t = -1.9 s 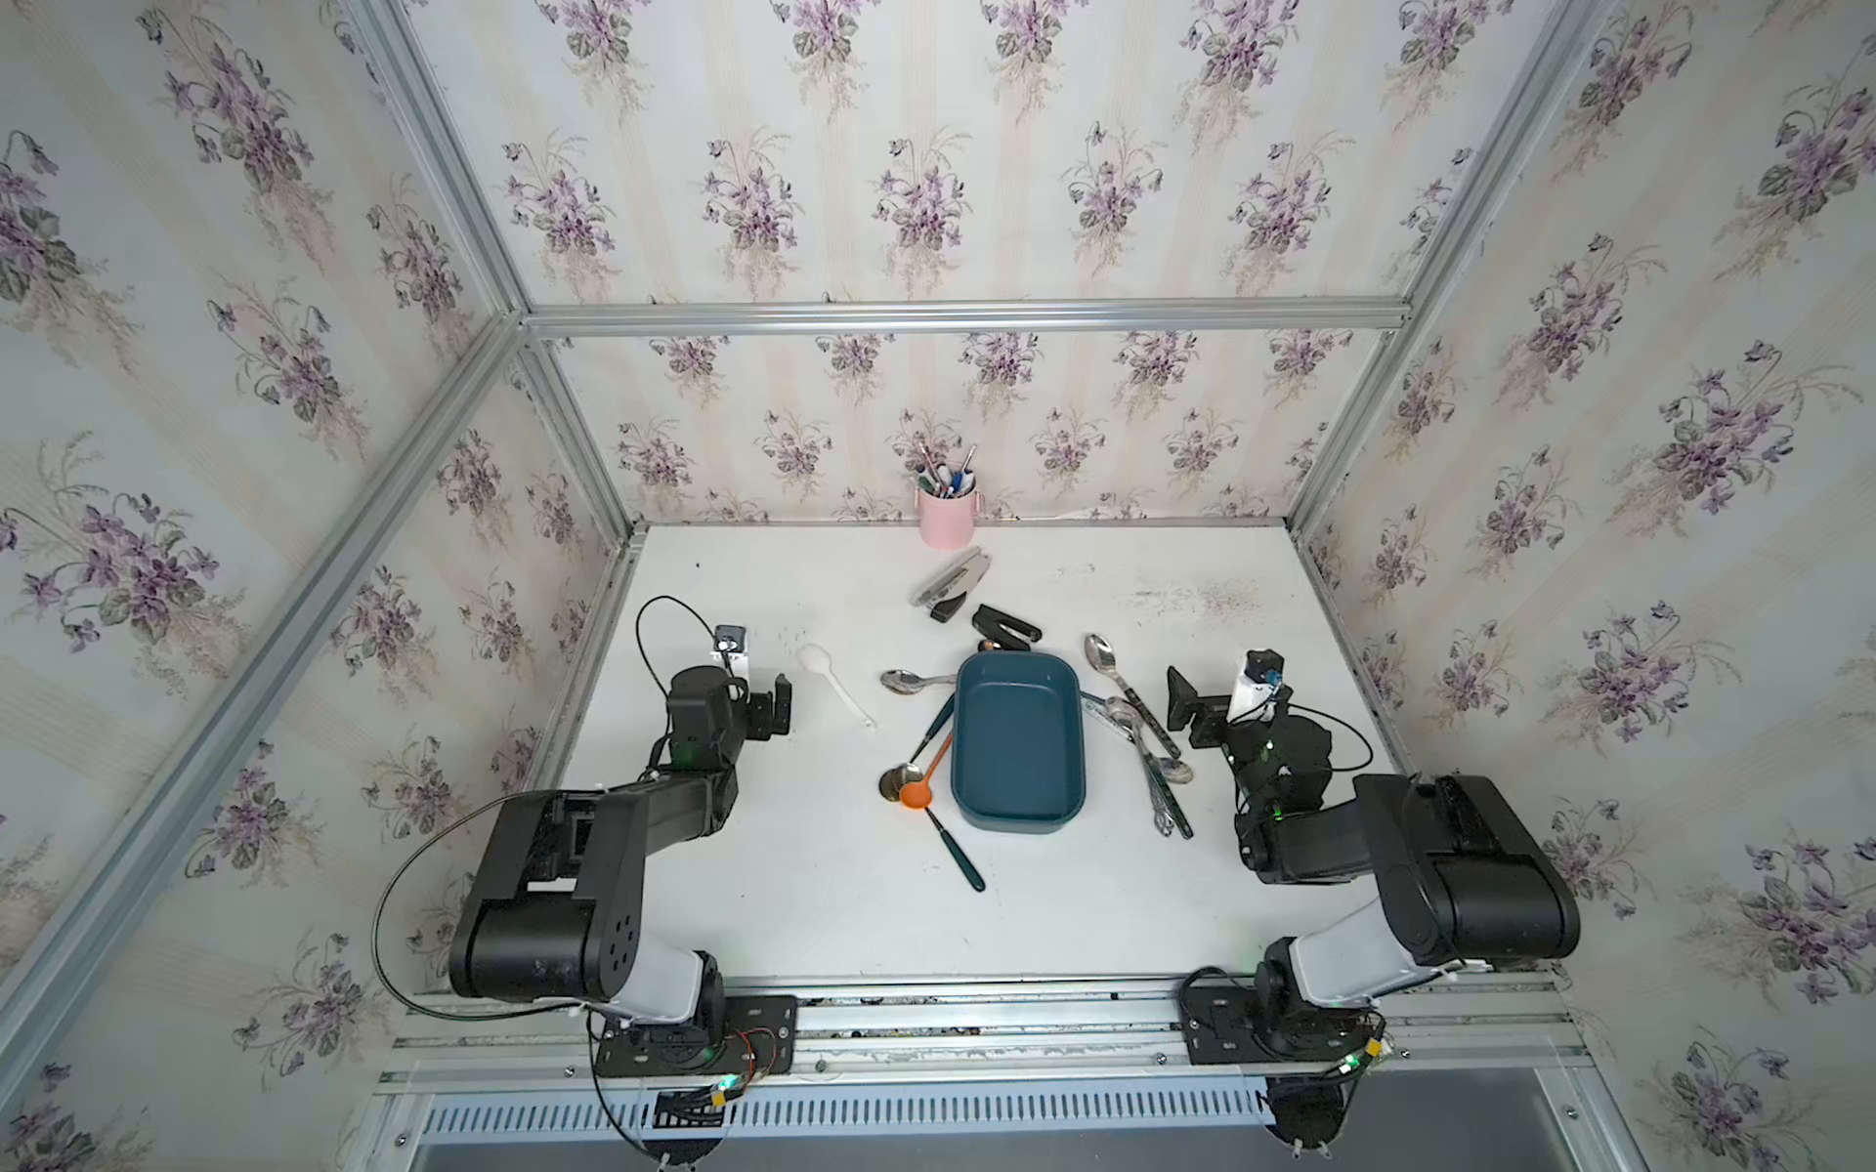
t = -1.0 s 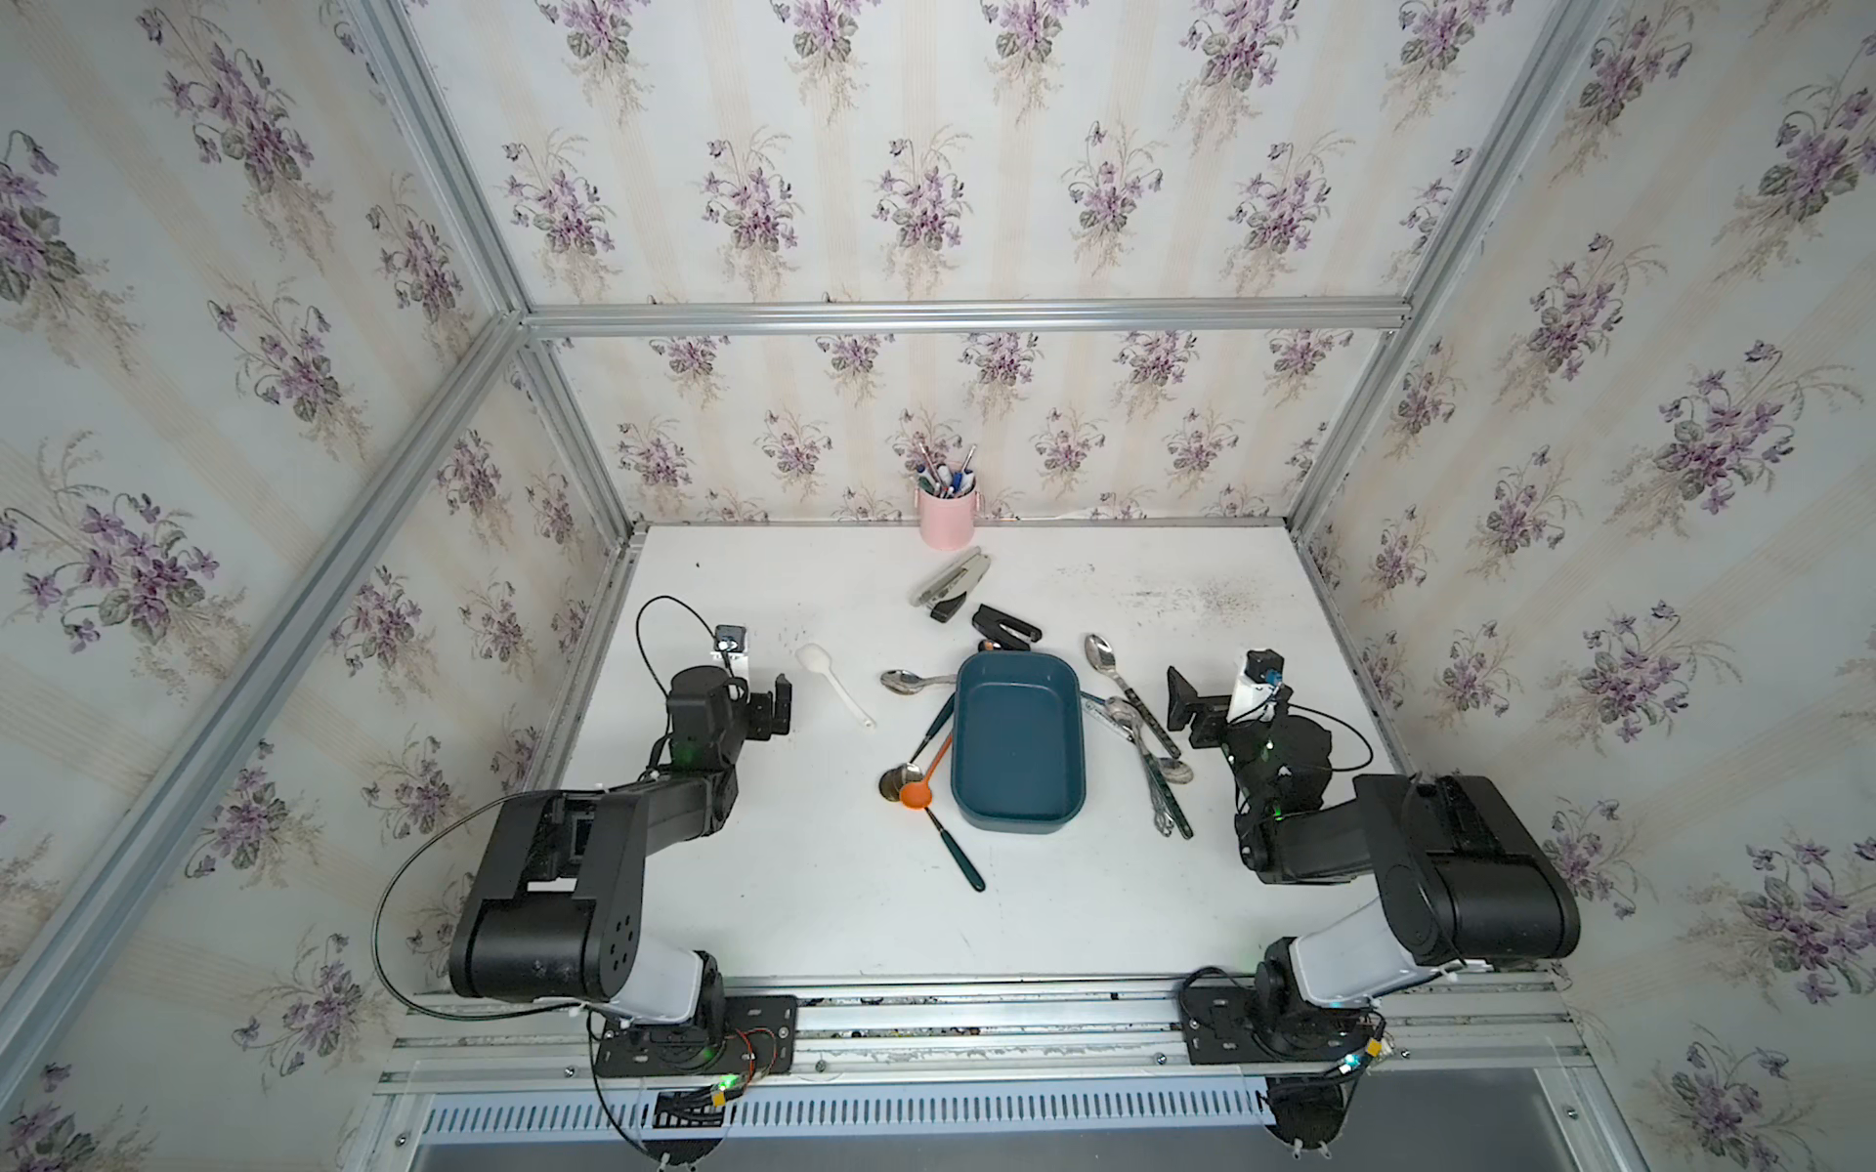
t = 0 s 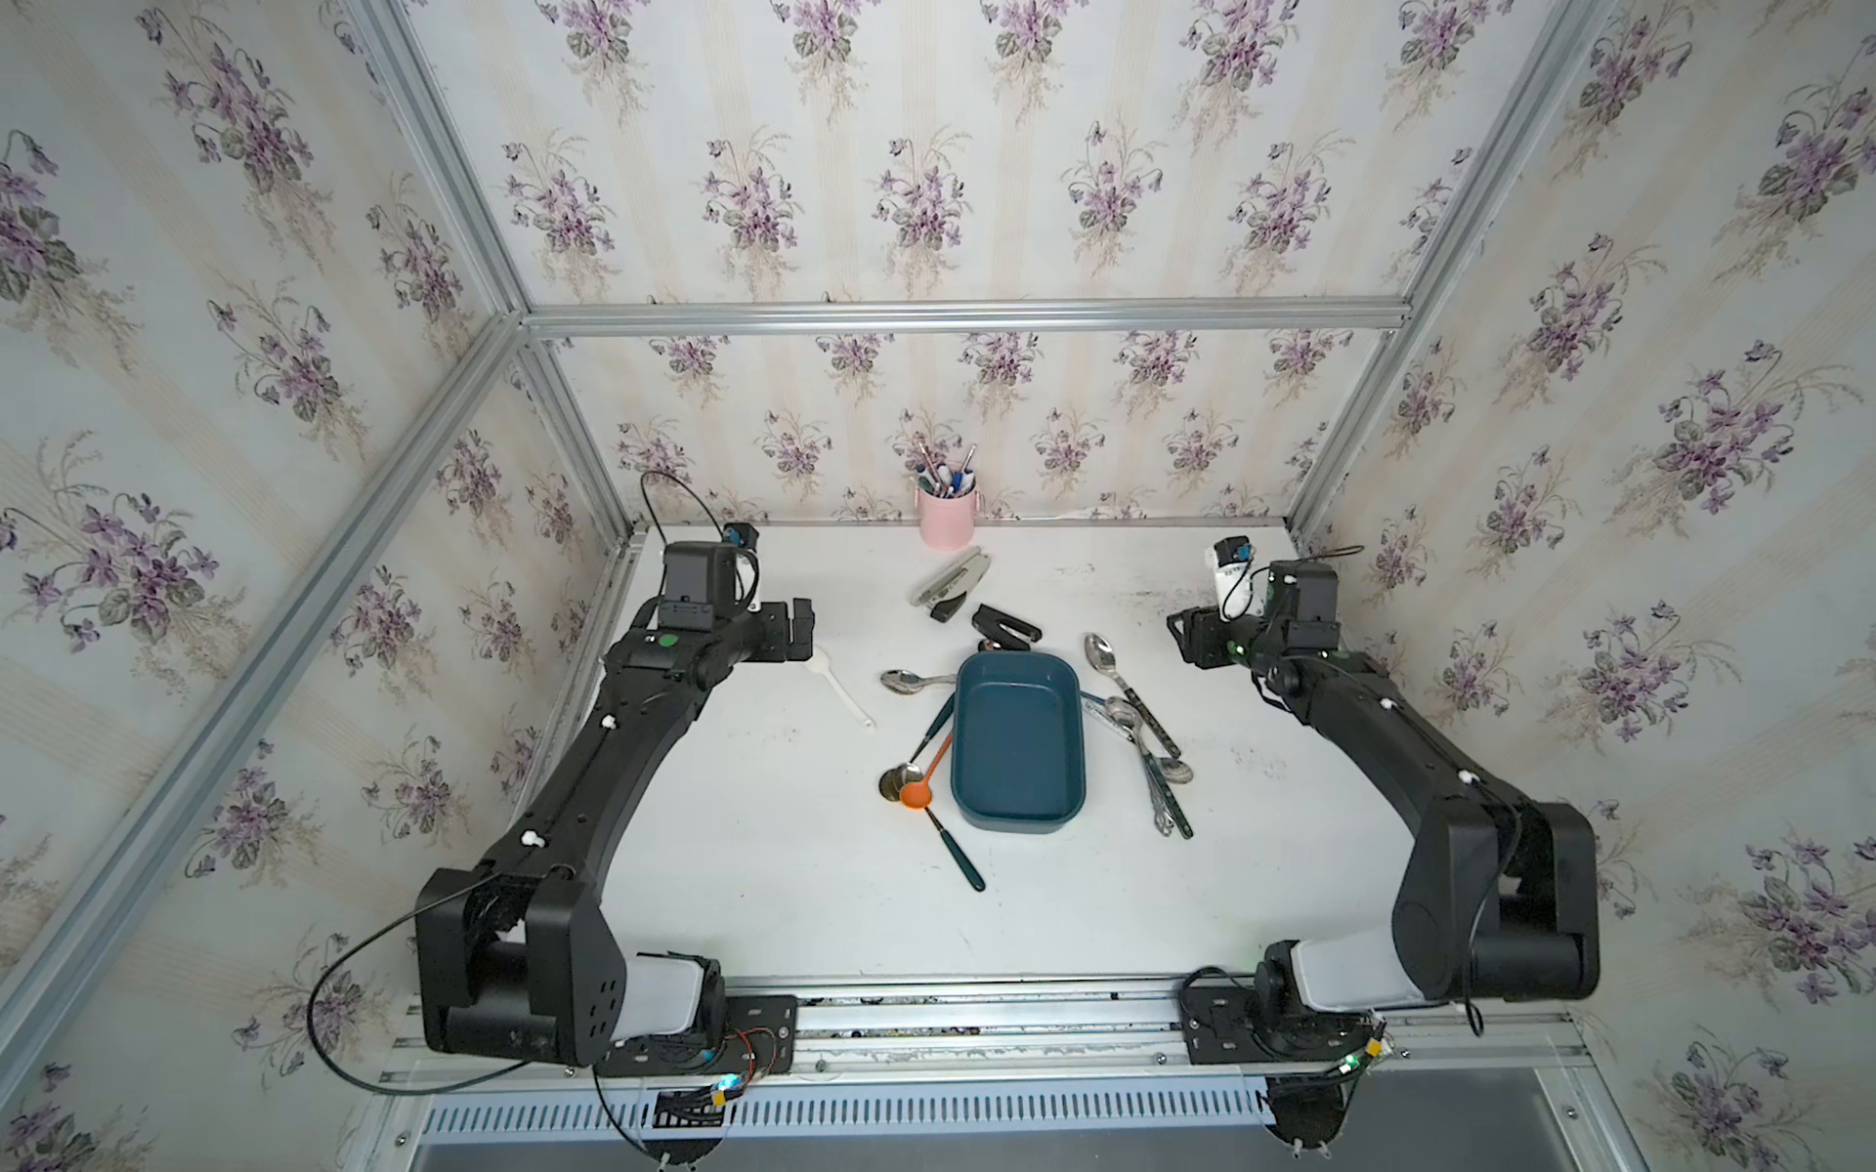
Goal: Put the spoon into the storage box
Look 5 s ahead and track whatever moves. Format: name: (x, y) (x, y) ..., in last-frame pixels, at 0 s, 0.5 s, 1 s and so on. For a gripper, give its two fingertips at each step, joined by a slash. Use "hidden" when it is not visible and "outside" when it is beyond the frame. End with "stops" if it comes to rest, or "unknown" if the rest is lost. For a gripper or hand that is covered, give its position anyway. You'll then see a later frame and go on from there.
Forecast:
steel spoon with patterned handle: (1131, 694) (1131, 694) (1131, 694) (1132, 694) (1136, 692) (1139, 691) (1146, 649) (1081, 619) (1036, 670) (1010, 729) (1004, 740)
robot's left gripper: (737, 618)/(810, 618) (774, 642)/(845, 646) (775, 652)/(847, 656) (775, 655)/(847, 660) (778, 657)/(850, 662) (805, 661)/(874, 669) (813, 652)/(882, 661) (795, 652)/(866, 660) stops
robot's right gripper: (1170, 620)/(1209, 614) (1137, 679)/(1164, 674) (1126, 691)/(1150, 686) (1127, 694)/(1148, 689) (1127, 694)/(1144, 690) (1131, 696)/(1140, 694) (1142, 660)/(1148, 659) (1079, 629)/(1085, 630) (997, 681)/(1003, 681) (1007, 735)/(1014, 735) (1000, 753)/(1011, 753)

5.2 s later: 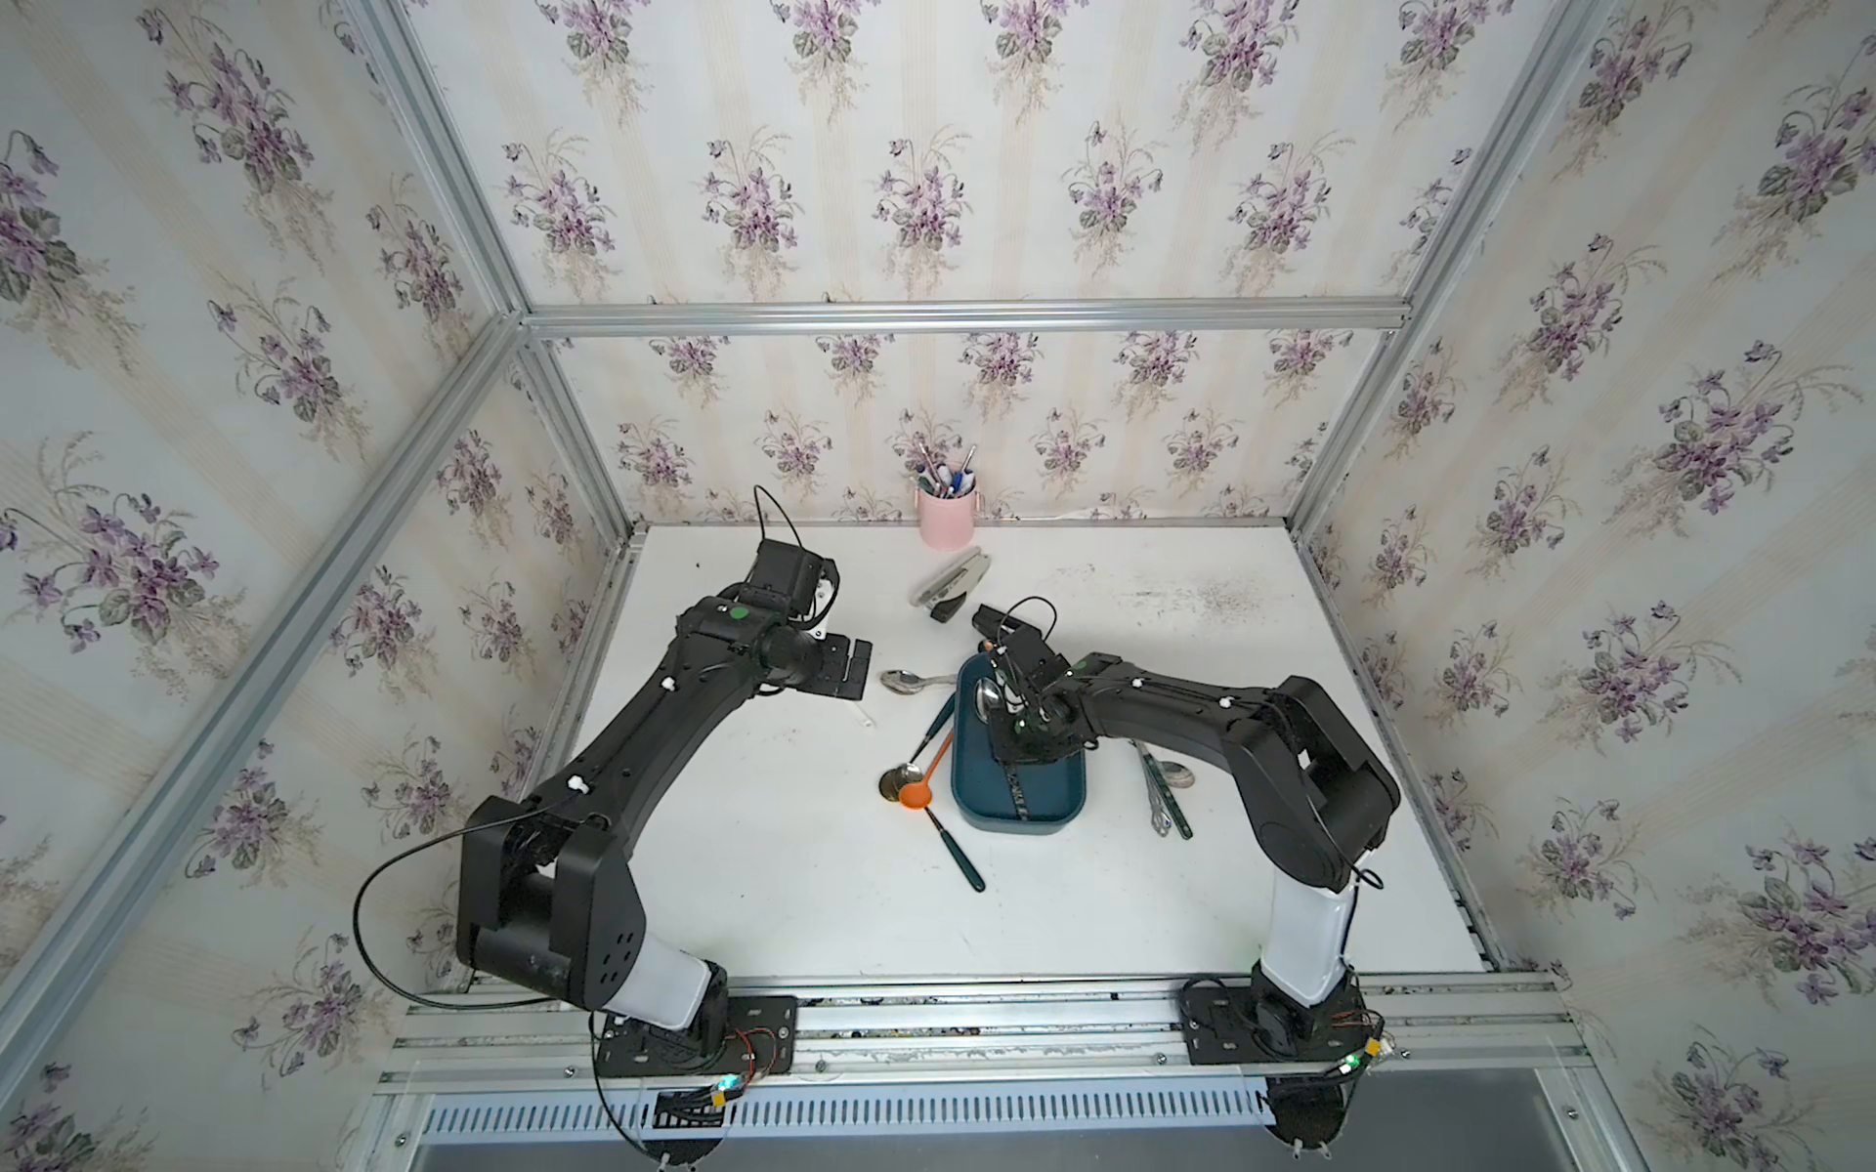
white plastic spoon: (835, 683) (835, 683) (835, 683) (835, 683) (835, 683) (835, 683) (836, 685) (852, 677) (924, 640) (982, 699) (993, 730)
robot's left gripper: (793, 663)/(864, 675) (800, 665)/(871, 671) (789, 697)/(852, 677) (803, 684)/(847, 662) (816, 687)/(845, 673) (823, 685)/(836, 678) (826, 683)/(833, 680) (844, 674)/(851, 672) (919, 634)/(928, 632) (993, 694)/(1001, 693) (990, 725)/(999, 724)
robot's right gripper: (994, 753)/(1014, 752) (990, 711)/(1016, 707) (1042, 684)/(1069, 681) (1099, 709)/(1127, 707) (1104, 721)/(1133, 718) (1098, 719)/(1126, 716) (1090, 714)/(1118, 712) (1085, 707)/(1112, 706) (1104, 697)/(1132, 698) (1128, 713)/(1155, 715) (1136, 719)/(1164, 721)

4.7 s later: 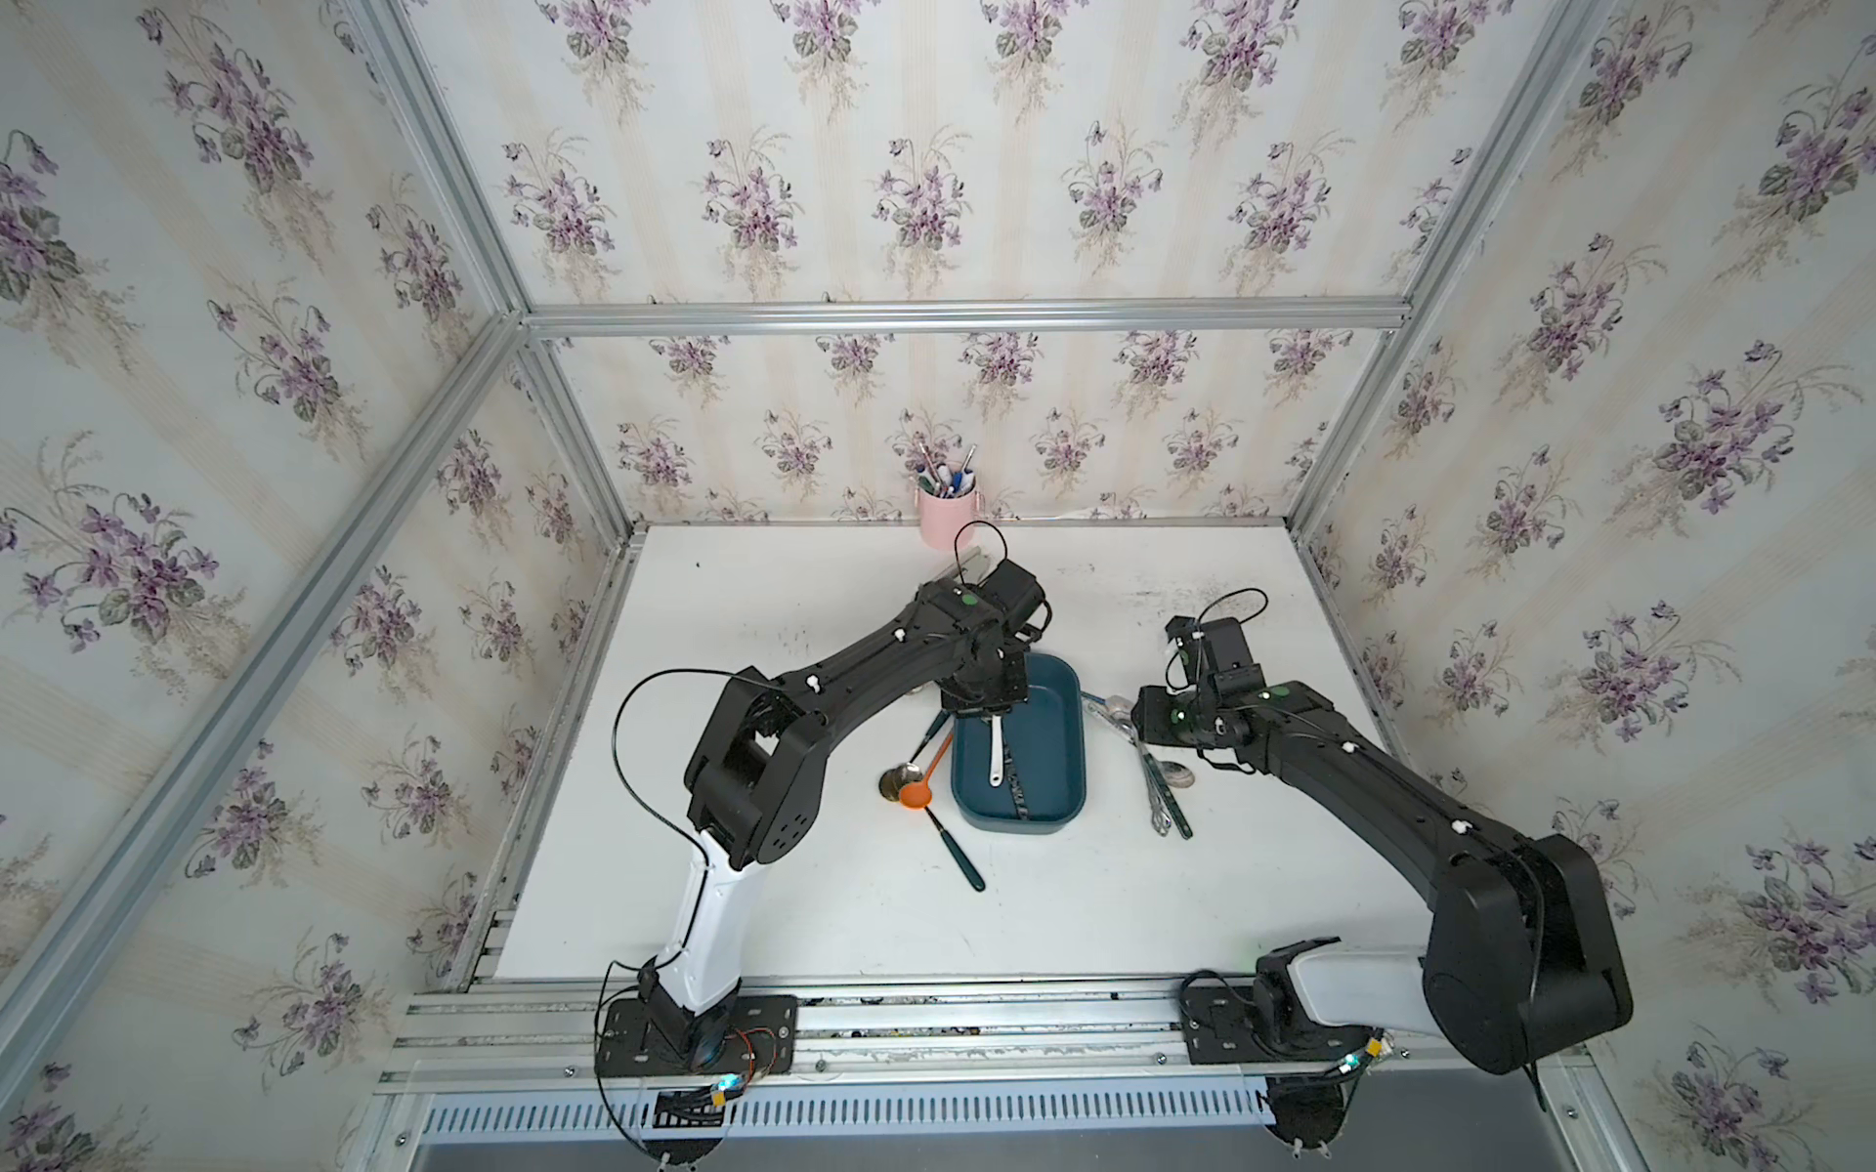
steel spoon with green handle: (1152, 768) (1152, 768) (1152, 768) (1152, 768) (1152, 768) (1152, 768) (1147, 763) (1144, 760) (1145, 757) (1154, 738) (1169, 717)
robot's left gripper: (994, 711)/(1003, 710) (986, 725)/(997, 724) (981, 730)/(1010, 728) (969, 676)/(1026, 686) (872, 637)/(932, 651) (850, 653)/(910, 665) (839, 655)/(899, 665) stops
robot's right gripper: (1134, 716)/(1162, 718) (1133, 721)/(1160, 723) (1133, 720)/(1161, 722) (1132, 736)/(1159, 736) (1140, 726)/(1166, 724) (1151, 755)/(1173, 747) (1147, 761)/(1165, 754) (1140, 763)/(1159, 756) (1141, 767)/(1152, 763) (1145, 760)/(1150, 758) (1168, 728)/(1174, 725)

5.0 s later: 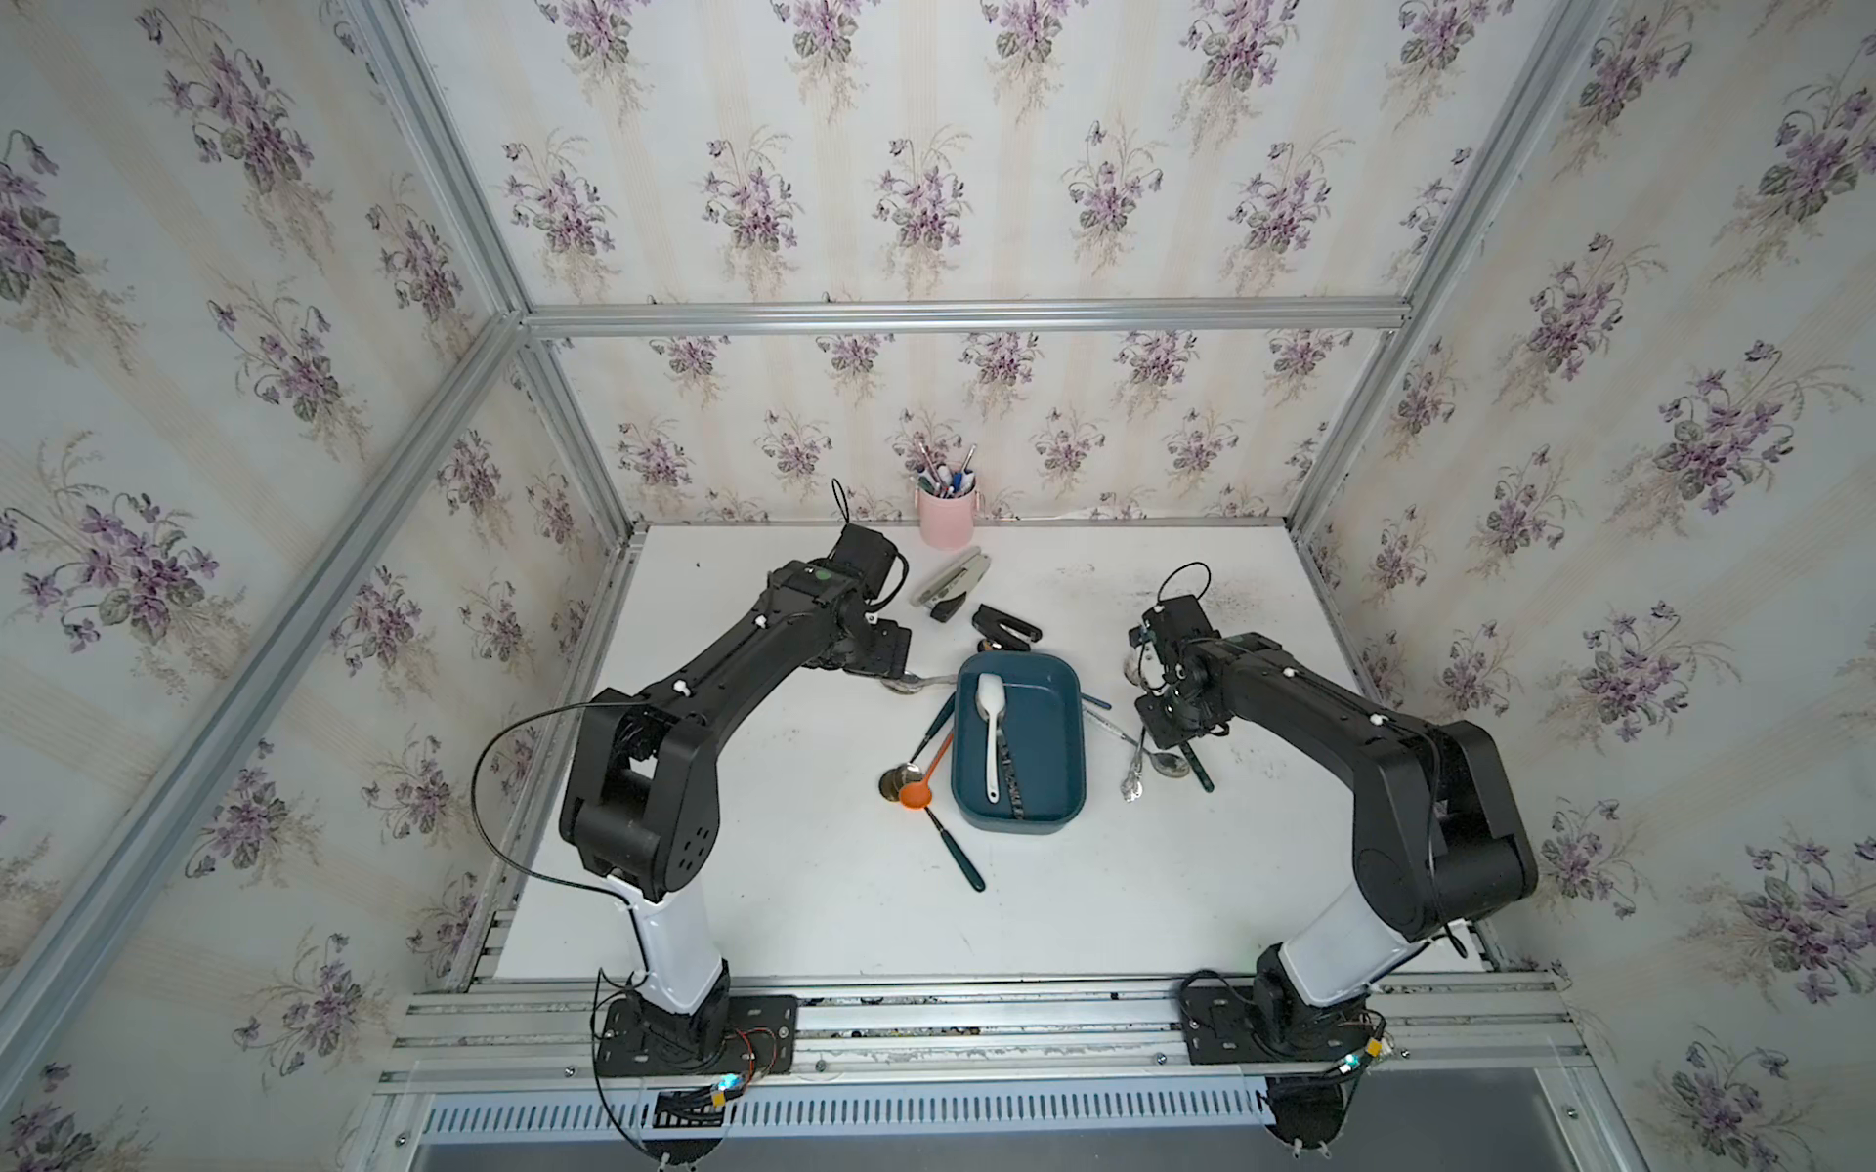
steel spoon with green handle: (1167, 718) (1199, 706) (1157, 706) (1135, 709) (1118, 679) (1062, 699) (1034, 730) (1027, 748) stops
steel spoon with ornate handle: (1143, 735) (1169, 721) (1130, 714) (1114, 709) stops
robot's right gripper: (1168, 726)/(1173, 724) (1203, 715)/(1209, 712) (1161, 701)/(1165, 697) (1141, 716)/(1146, 713) (1117, 680)/(1122, 678) (1061, 698)/(1067, 698) (1031, 732)/(1037, 732) (1029, 755)/(1034, 755) (1017, 754)/(1035, 753) (1010, 707)/(1043, 701) (1119, 695)/(1146, 692)

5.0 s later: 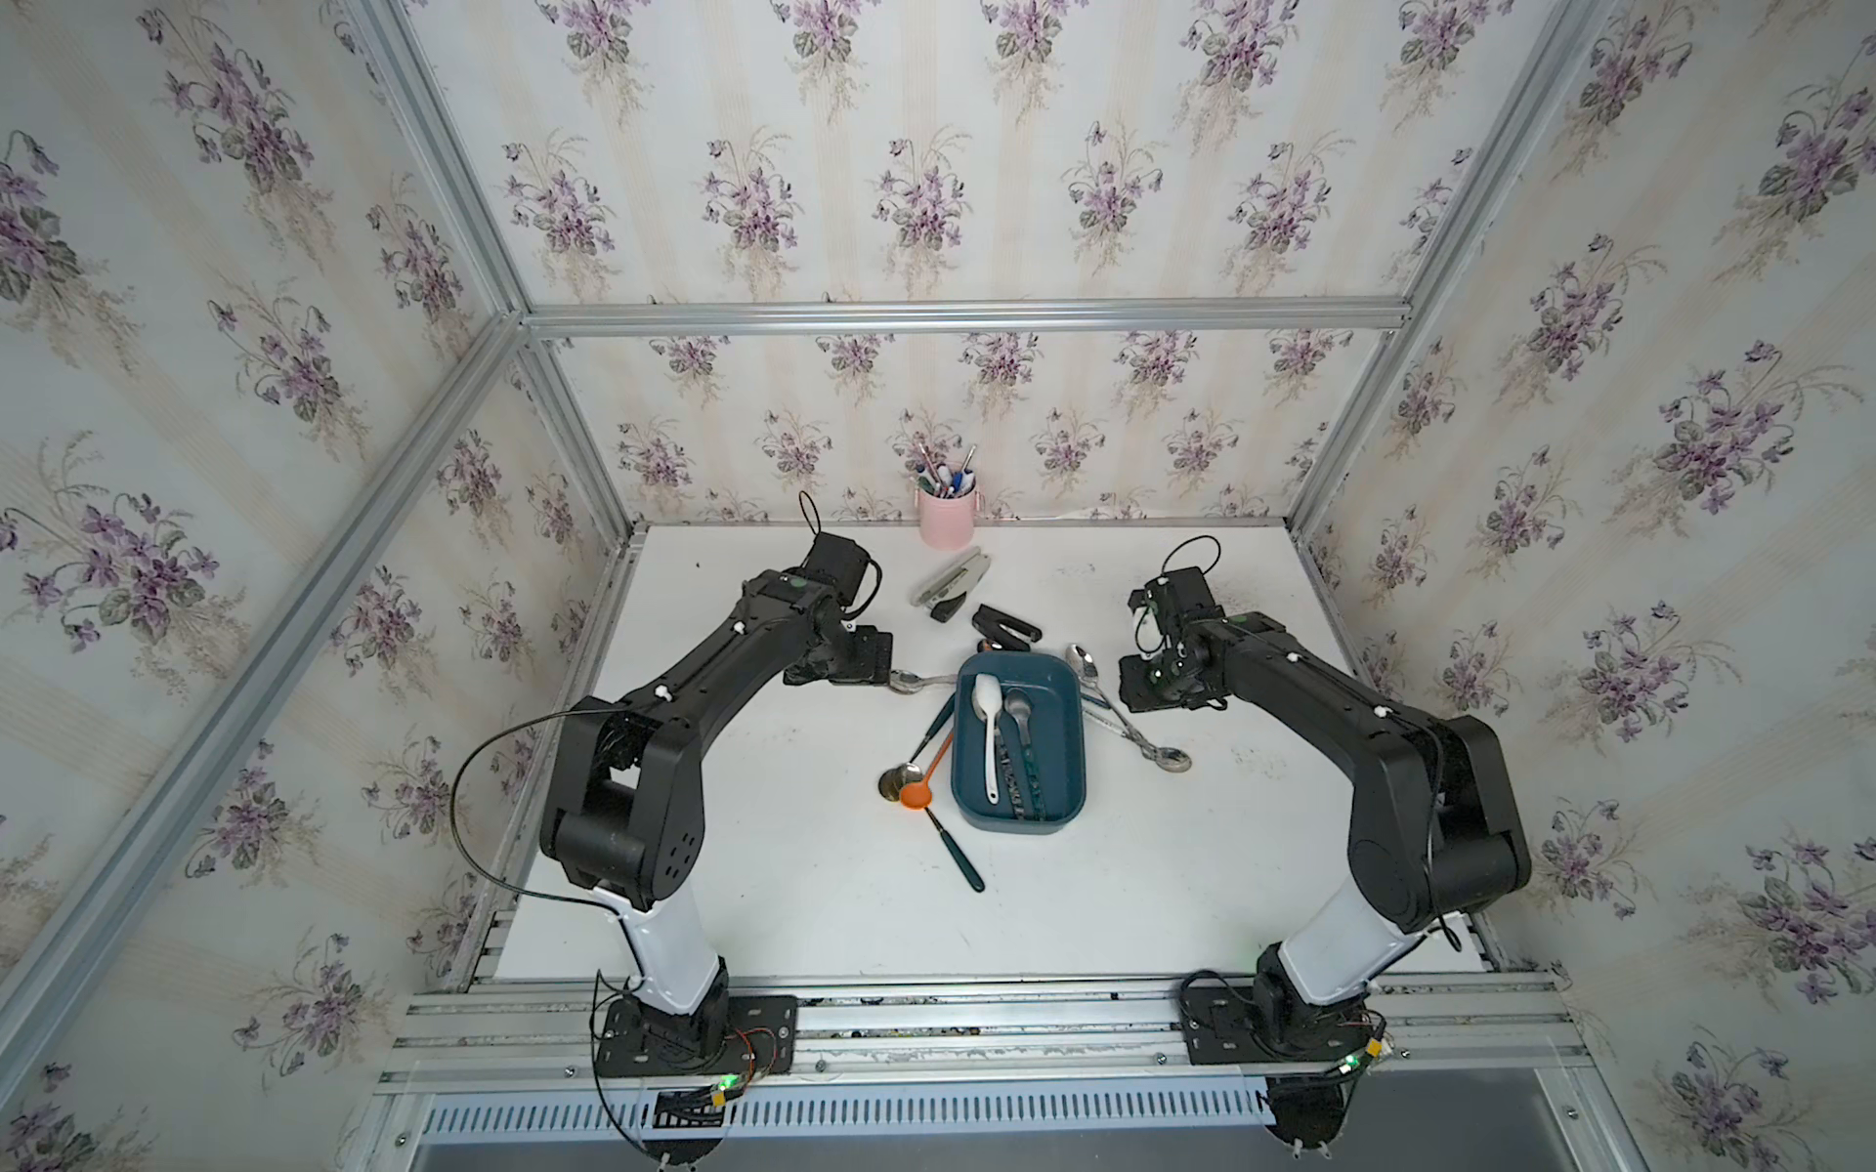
steel spoon with ornate handle: (1111, 703) (1111, 703) (1116, 702) (1121, 704) (1134, 700) (1126, 665) (1069, 709) (1035, 740) (1033, 752) stops
robot's right gripper: (1119, 695)/(1146, 692) (1118, 718)/(1137, 713) (1115, 712)/(1128, 709) (1114, 706)/(1118, 705) (1131, 706)/(1133, 706) (1118, 664)/(1119, 663) (1046, 699)/(1047, 699) (1029, 731)/(1030, 730) (1030, 740)/(1031, 740) (1007, 743)/(1027, 739) (1014, 694)/(1035, 688)

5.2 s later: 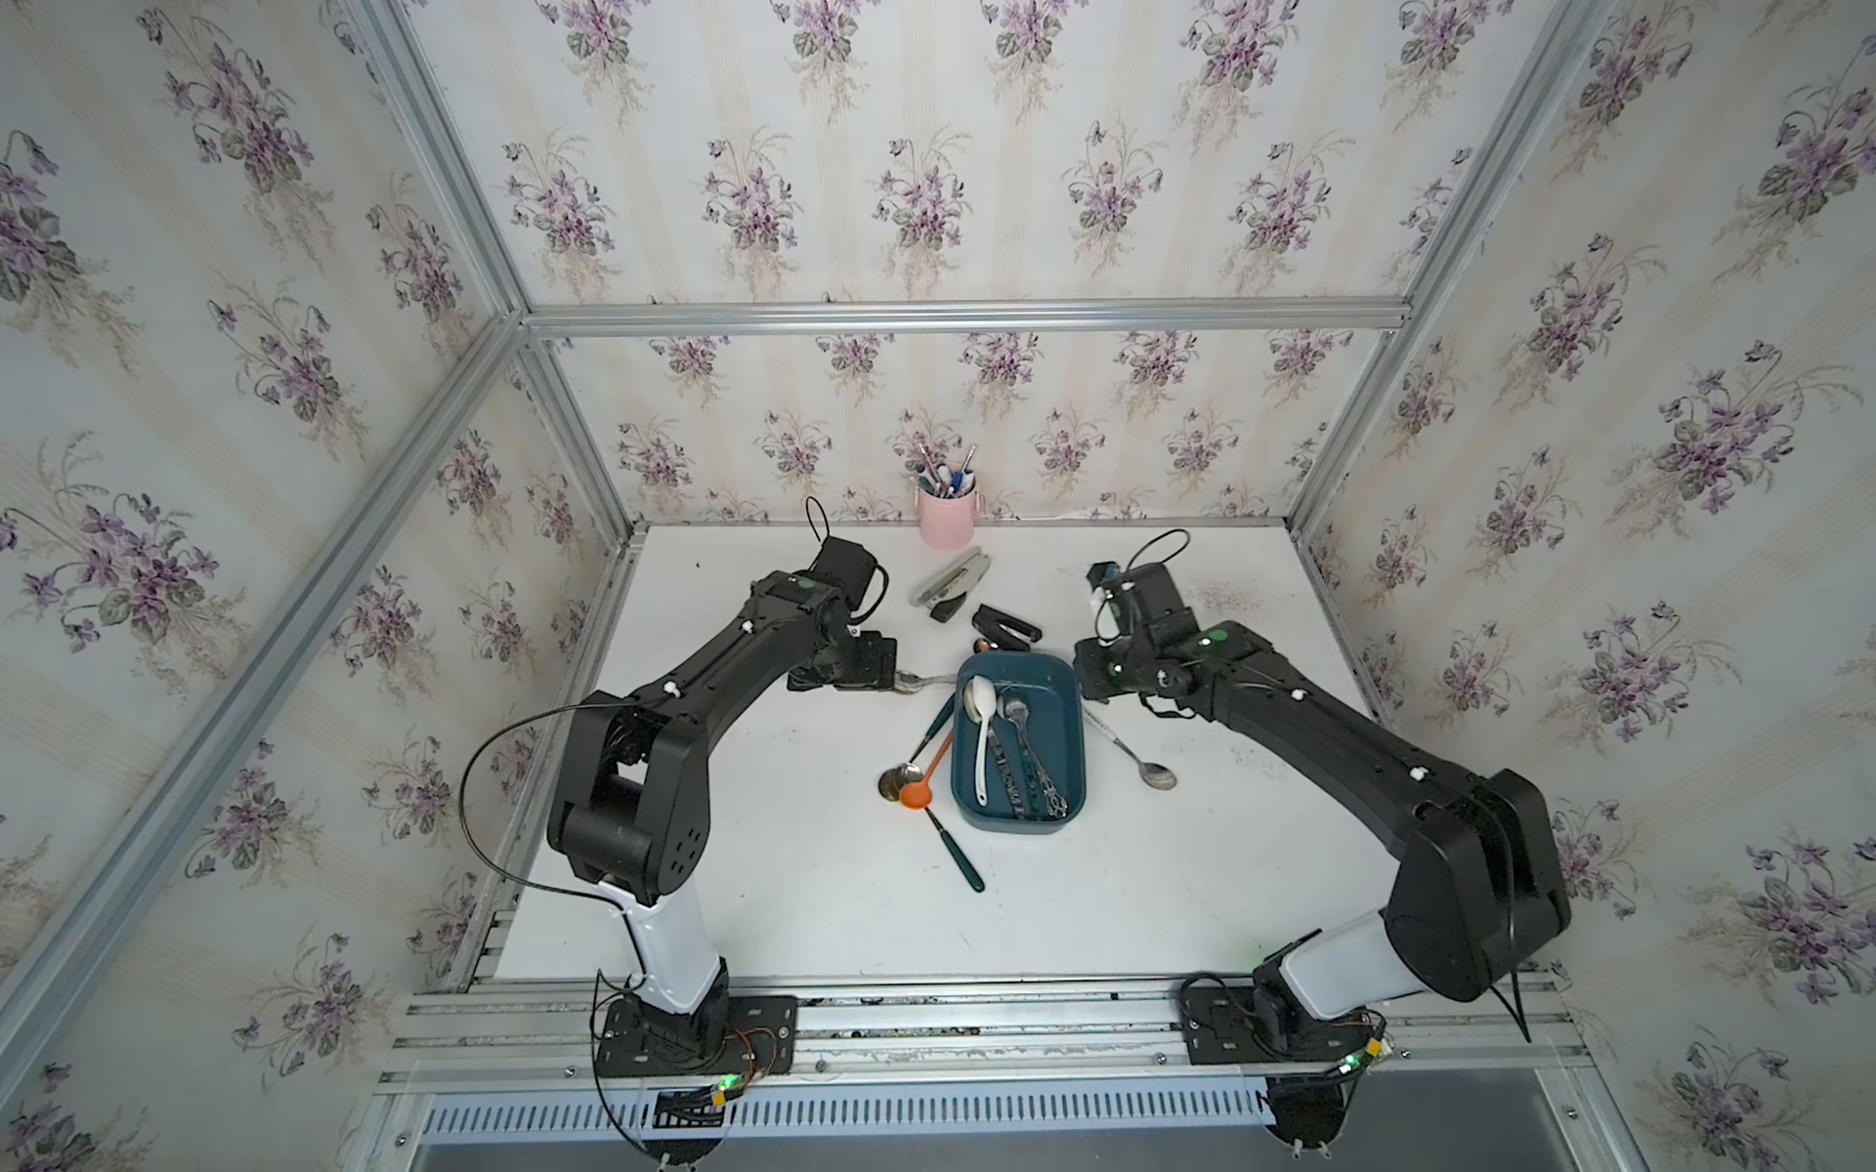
plain steel spoon: (1134, 753) (1134, 753) (1134, 753) (1136, 749) (1137, 746) (1137, 745) (1137, 741) (1143, 732) (1149, 721) stops
robot's left gripper: (825, 681)/(887, 681) (831, 680)/(893, 680) (820, 693)/(883, 694) (815, 694)/(878, 696) (814, 694)/(877, 696) (806, 703)/(869, 704) (798, 704)/(862, 702) stops
robot's right gripper: (1074, 667)/(1095, 663) (1124, 698)/(1142, 711) (1110, 712)/(1119, 736) (1099, 717)/(1105, 742) (1105, 716)/(1110, 742) (1113, 720)/(1120, 746) (1114, 720)/(1120, 743) (1120, 723)/(1129, 739) (1137, 721)/(1146, 730) stops

